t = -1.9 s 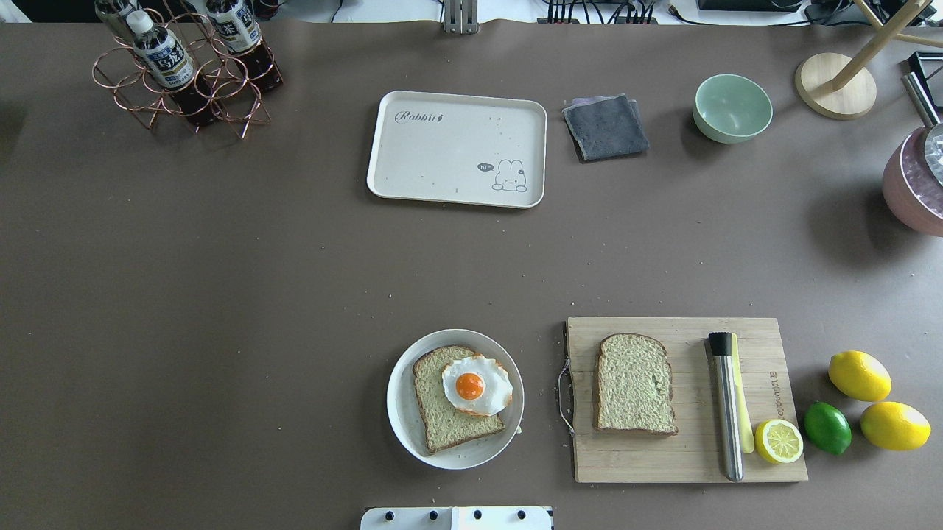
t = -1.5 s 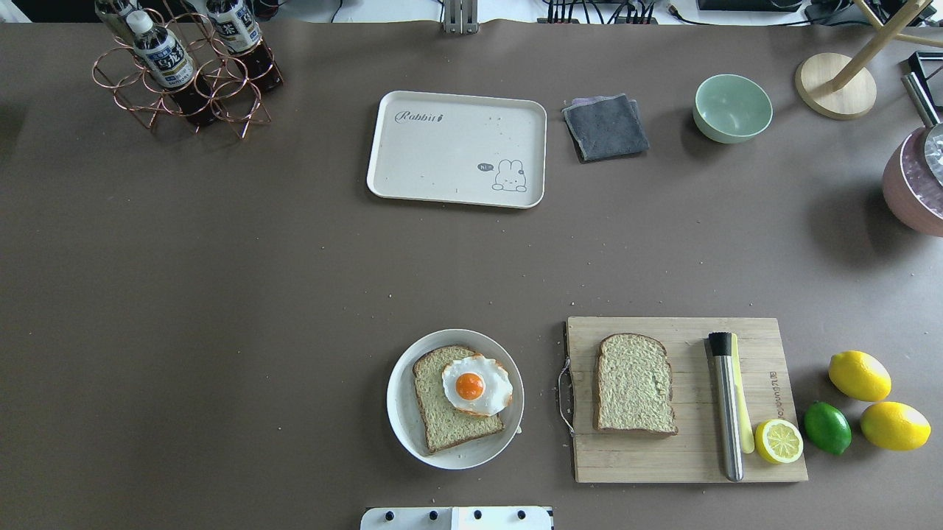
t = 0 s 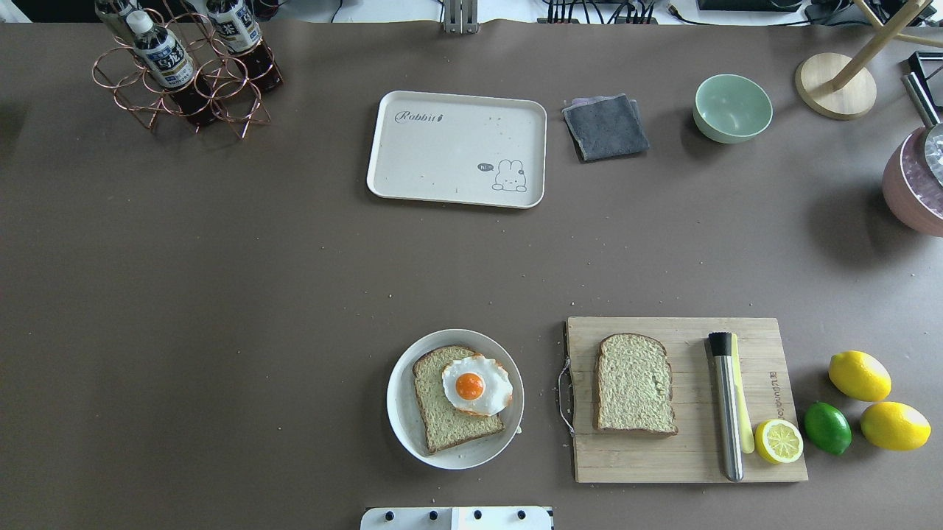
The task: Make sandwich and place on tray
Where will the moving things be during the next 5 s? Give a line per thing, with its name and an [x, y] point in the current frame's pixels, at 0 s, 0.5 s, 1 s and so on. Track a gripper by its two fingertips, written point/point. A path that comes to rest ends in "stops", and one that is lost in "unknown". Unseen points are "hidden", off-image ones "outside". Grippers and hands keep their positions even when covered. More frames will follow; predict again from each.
robot's left gripper: outside outside outside outside/[56, 146] [134, 178]/[189, 159] [207, 206]/[262, 184] stops
robot's right gripper: outside outside outside [885, 171]/[941, 171] [781, 203]/[832, 213] [698, 274]/[750, 282] [642, 349]/[695, 353] [629, 380]/[683, 381] [639, 380]/[689, 381] [641, 383]/[682, 382] [652, 382]/[669, 383]

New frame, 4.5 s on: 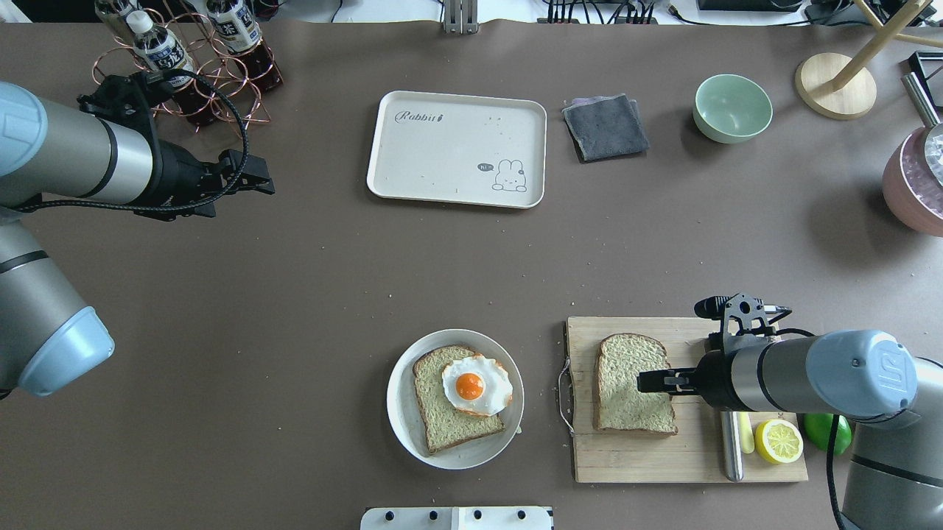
plain bread slice: [635, 384] [630, 380] [625, 377] [575, 380] [503, 386] [468, 391] stops
robot's left gripper: [214, 209]/[268, 188] [213, 209]/[268, 188] [215, 209]/[269, 188] [216, 209]/[270, 188] [216, 209]/[270, 188] [222, 216]/[276, 195] [228, 220]/[282, 200] [231, 222]/[285, 203] [274, 246]/[327, 226] [338, 327]/[391, 308] [371, 381]/[408, 369]
robot's right gripper: [641, 383]/[682, 382] [652, 382]/[669, 383] [652, 376]/[658, 377] [619, 368]/[624, 369] [533, 374]/[537, 374] [491, 390]/[495, 390] [494, 387]/[498, 387] [471, 378]/[512, 378] [482, 346]/[533, 349] [557, 280]/[606, 291] [616, 240]/[663, 258]

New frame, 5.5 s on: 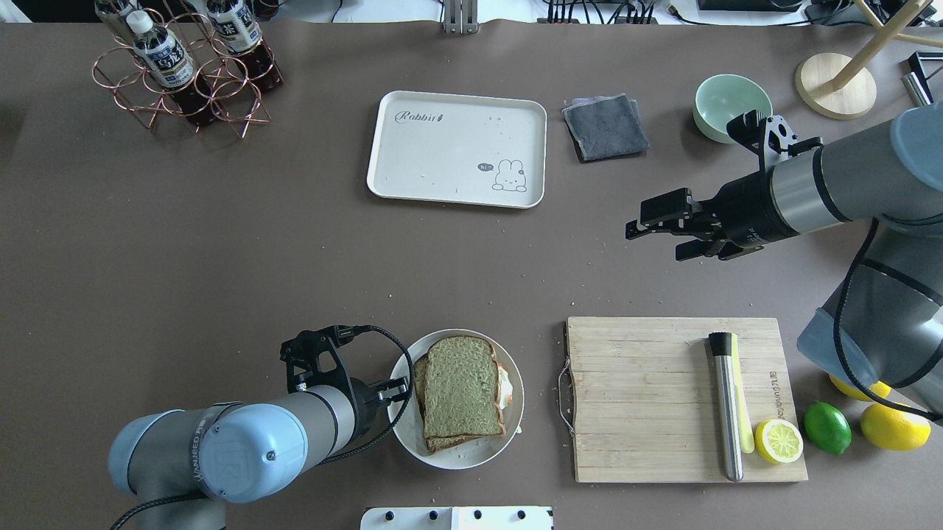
plain bread slice: [463, 387] [463, 387] [464, 374] [473, 345] [448, 245] [445, 160] [458, 130] stops
round white plate: [455, 399] [455, 399] [458, 390] [466, 364] [443, 261] [442, 176] [456, 144] stops
bread slice with brown crust: [455, 399] [455, 399] [458, 389] [468, 363] [445, 261] [443, 175] [457, 143] stops
fried egg: [477, 384] [477, 384] [479, 371] [490, 342] [466, 240] [459, 156] [469, 125] stops
robot's left gripper: [375, 392]/[401, 384] [382, 402]/[401, 397] [391, 399]/[394, 398] [400, 377]/[402, 376] [379, 282]/[380, 282] [382, 195]/[383, 194] [405, 177]/[406, 176] [408, 172]/[410, 171] [401, 167]/[410, 158] [367, 178]/[404, 143] [308, 184]/[362, 154]
robot's right gripper: [627, 234]/[674, 253] [629, 232]/[675, 251] [628, 232]/[674, 250] [627, 231]/[673, 250] [630, 231]/[676, 250] [635, 232]/[681, 251] [635, 231]/[681, 250] [630, 232]/[677, 250] [626, 232]/[673, 251] [629, 231]/[675, 250] [680, 212]/[727, 231]

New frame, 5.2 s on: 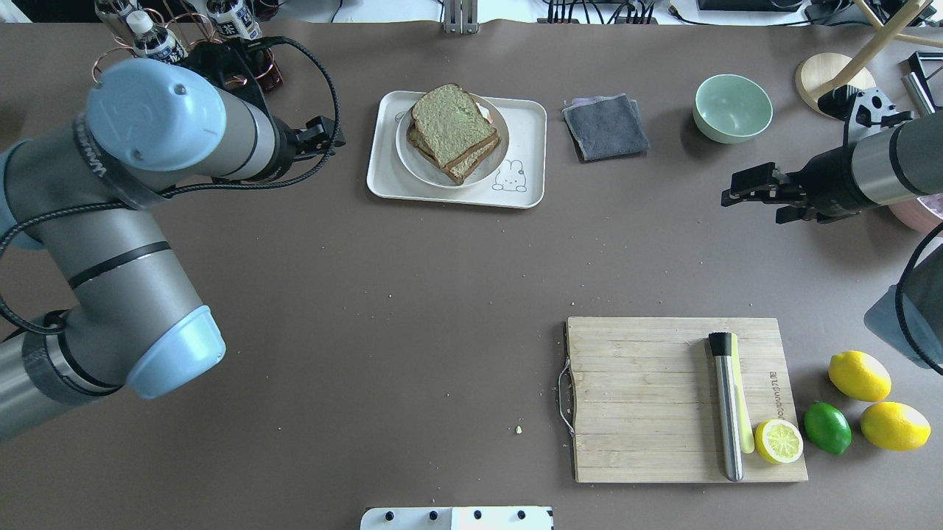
robot's left gripper: [260, 168]/[320, 145] [36, 76]/[119, 73] outside outside outside outside outside outside outside stops
robot's right gripper: [726, 199]/[777, 214] [859, 181]/[924, 173] outside outside outside outside outside outside outside stops

